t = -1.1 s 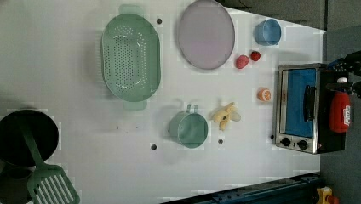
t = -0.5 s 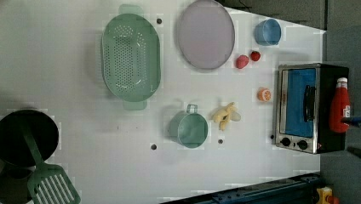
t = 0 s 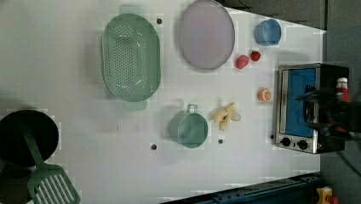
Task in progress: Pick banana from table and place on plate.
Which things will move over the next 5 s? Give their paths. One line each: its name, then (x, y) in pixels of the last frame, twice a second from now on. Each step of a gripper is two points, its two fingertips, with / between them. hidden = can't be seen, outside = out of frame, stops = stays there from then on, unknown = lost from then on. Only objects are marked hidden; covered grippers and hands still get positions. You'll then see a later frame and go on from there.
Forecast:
peeled yellow toy banana: (226, 116) (226, 116) (226, 117) (227, 121) (221, 119) (231, 114) (273, 100) (282, 55) (238, 57) (217, 50) (210, 40)
black robot gripper: (295, 99)/(305, 125) (246, 106)/(260, 127) (230, 107)/(243, 124) (219, 113)/(231, 127) (218, 112)/(227, 119) (230, 106)/(238, 114) (271, 91)/(281, 101) (281, 45)/(292, 56) (238, 48)/(247, 56) (218, 39)/(228, 51) (235, 37)/(247, 57)

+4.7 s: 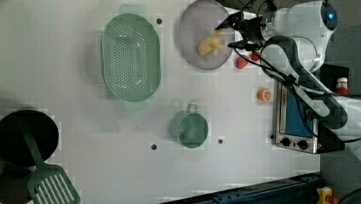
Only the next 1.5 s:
peeled yellow toy banana: (212, 43) (209, 38) (206, 33) (205, 32)
black robot gripper: (215, 29)/(227, 46) (251, 44)/(263, 66) (287, 59)/(298, 86) (330, 91)/(340, 119)

